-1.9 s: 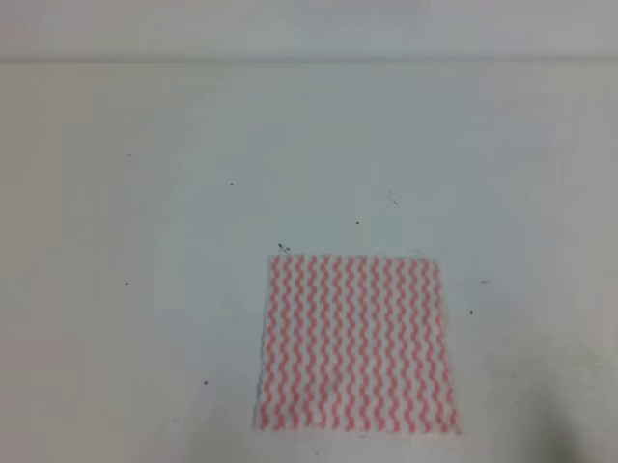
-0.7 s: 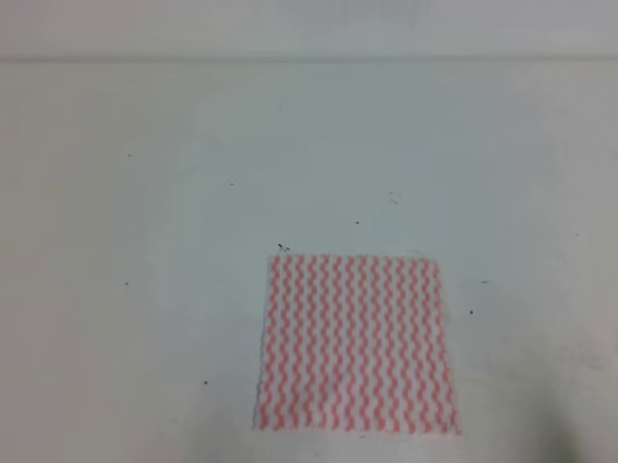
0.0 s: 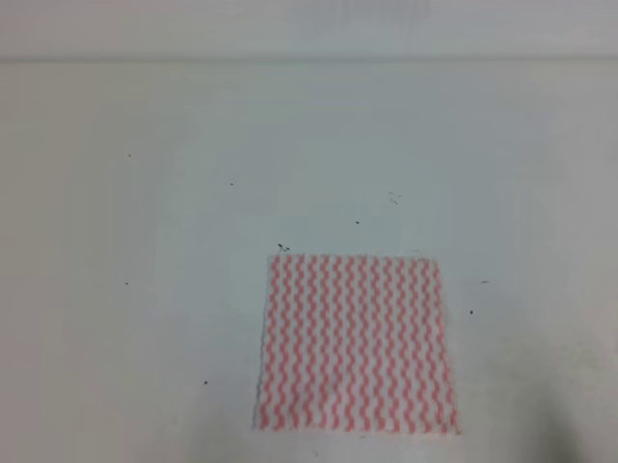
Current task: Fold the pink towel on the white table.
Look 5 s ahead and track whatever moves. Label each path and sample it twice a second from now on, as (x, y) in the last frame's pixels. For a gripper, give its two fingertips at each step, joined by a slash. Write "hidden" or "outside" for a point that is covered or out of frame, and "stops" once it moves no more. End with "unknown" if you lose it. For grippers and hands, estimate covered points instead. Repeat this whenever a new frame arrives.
robot's left gripper: outside outside outside outside outside outside outside outside (12, 306)/(12, 306) (136, 280)/(137, 280) (213, 304)/(213, 304)
robot's right gripper: outside outside outside outside outside outside outside outside outside (601, 367)/(602, 368) (485, 385)/(485, 385)

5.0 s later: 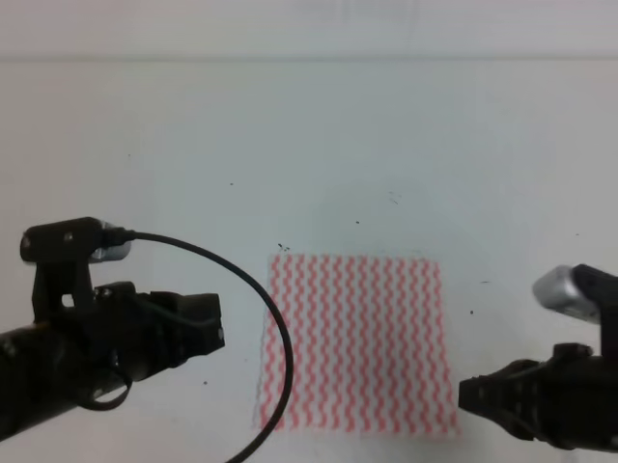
pink zigzag towel: (354, 344) (354, 344) (354, 344) (354, 344) (354, 344) (355, 345) (358, 347) (354, 339) (349, 326) (349, 320) (349, 318)
robot's left gripper: (214, 304)/(214, 304) (219, 309)/(219, 309) (221, 311)/(221, 311) (222, 311)/(222, 311) (223, 312)/(223, 312) (224, 314)/(224, 314) (225, 316)/(225, 316) (228, 323)/(228, 323) (247, 344)/(261, 359) (270, 353)/(298, 414) (275, 367)/(298, 428)
robot's right gripper: (479, 389)/(480, 389) (451, 415)/(478, 425) (440, 427)/(485, 451) (436, 431)/(481, 456) (435, 425)/(473, 446) (442, 429)/(464, 440) (456, 433)/(457, 433) (438, 376)/(438, 377) (423, 328)/(423, 328) (415, 312)/(416, 312) (416, 307)/(416, 308)

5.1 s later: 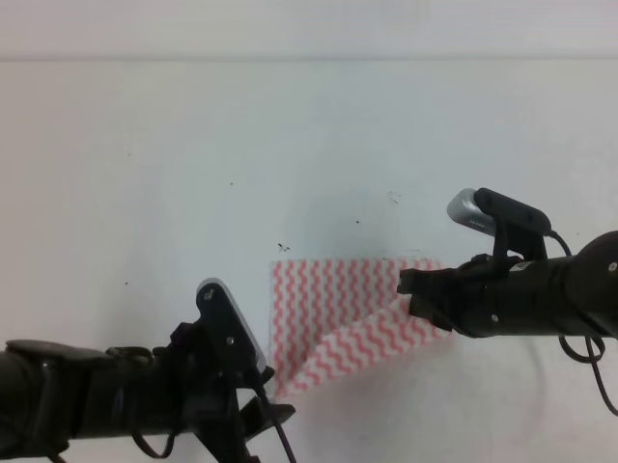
pink zigzag towel: (349, 317) (349, 317) (349, 317) (349, 317) (355, 311) (359, 307) (363, 305) (365, 303) stops
robot's left gripper: (273, 367)/(296, 428) (269, 369)/(285, 422) (271, 373)/(287, 422) (275, 387)/(284, 415) (290, 371)/(290, 372) (287, 335)/(288, 335) (283, 321)/(283, 321) (284, 305)/(284, 305) (285, 293)/(285, 293) (288, 298)/(288, 299) (292, 287)/(292, 287)
robot's right gripper: (416, 307)/(417, 307) (416, 308)/(417, 308) (416, 309)/(417, 309) (416, 310)/(417, 310) (418, 306)/(418, 306) (422, 299)/(422, 299) (433, 302)/(433, 302) (445, 296)/(445, 296) (436, 286)/(436, 286) (431, 291)/(431, 291) (430, 283)/(431, 283)

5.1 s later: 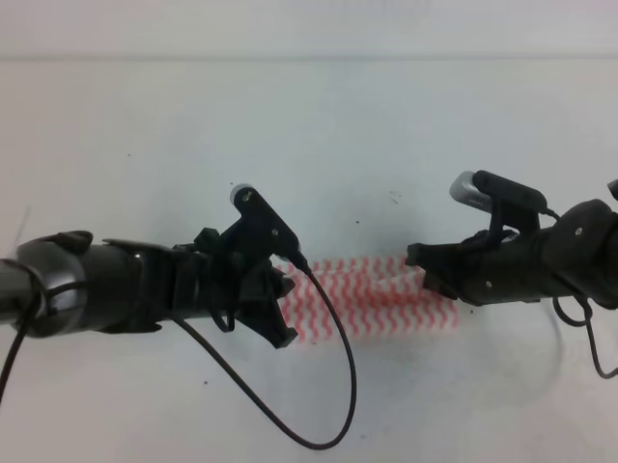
robot's left gripper: (293, 285)/(293, 285) (292, 289)/(293, 289) (289, 286)/(294, 292) (274, 245)/(293, 269) (310, 236)/(322, 249) (337, 308)/(338, 310) (334, 323)/(335, 325) (334, 323)/(335, 324) (333, 324)/(334, 326) (333, 324)/(334, 326) (333, 315)/(334, 316)
robot's right gripper: (431, 280)/(431, 280) (443, 280)/(443, 280) (439, 278)/(440, 278) (438, 279)/(438, 279) (438, 279)/(438, 279) (438, 276)/(439, 276) (432, 257)/(443, 261) (428, 226)/(459, 241) (409, 232)/(419, 236) (424, 241)/(424, 241) (449, 230)/(449, 230)

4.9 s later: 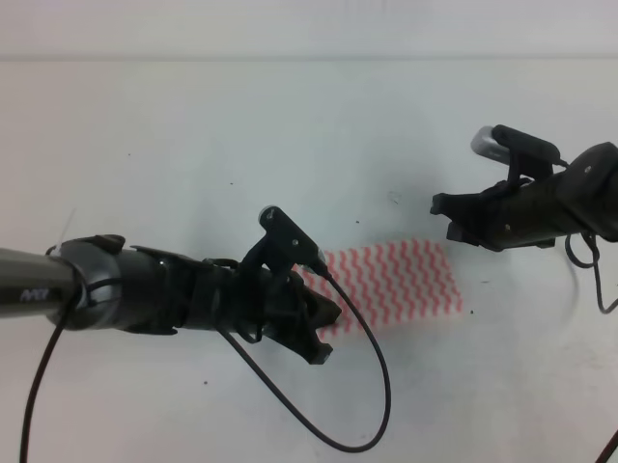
robot's left gripper: (333, 320)/(334, 322) (330, 290)/(331, 292) (326, 287)/(327, 288) (320, 284)/(322, 285) (324, 310)/(326, 311) (307, 325)/(308, 326) (301, 285)/(302, 286) (320, 285)/(322, 286) (320, 297)/(321, 297) (318, 300)/(320, 301) (319, 305)/(321, 305)
robot's right gripper: (448, 230)/(449, 231) (426, 250)/(427, 250) (416, 295)/(417, 295) (421, 286)/(422, 286) (432, 277)/(433, 277) (433, 278)/(434, 278) (437, 270)/(438, 270) (440, 268)/(448, 270) (442, 258)/(469, 264) (440, 266)/(485, 277) (434, 272)/(479, 285)

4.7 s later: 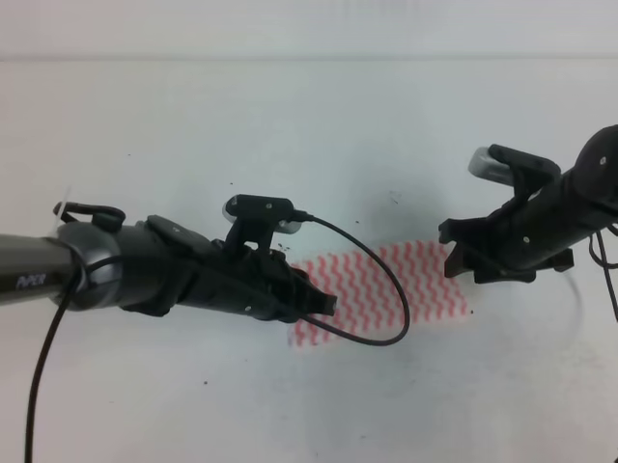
pink zigzag towel: (373, 293) (373, 293) (374, 294) (375, 295) (374, 296) (365, 298) (354, 300) (353, 300) (352, 300) (350, 300) (343, 302)
robot's left gripper: (319, 303)/(320, 303) (319, 305)/(321, 305) (320, 305)/(321, 305) (320, 306)/(322, 306) (322, 308)/(324, 309) (322, 309)/(324, 310) (319, 278)/(320, 279) (308, 285)/(308, 285) (314, 326)/(315, 326) stops
robot's right gripper: (438, 271)/(484, 283) (430, 273)/(475, 285) (420, 290)/(464, 302) (428, 300)/(452, 306) (434, 286)/(435, 286) (397, 269)/(397, 270) (382, 272)/(383, 272) (382, 273)/(383, 273) (382, 271)/(383, 272) (365, 273)/(366, 273) (345, 273)/(346, 273)

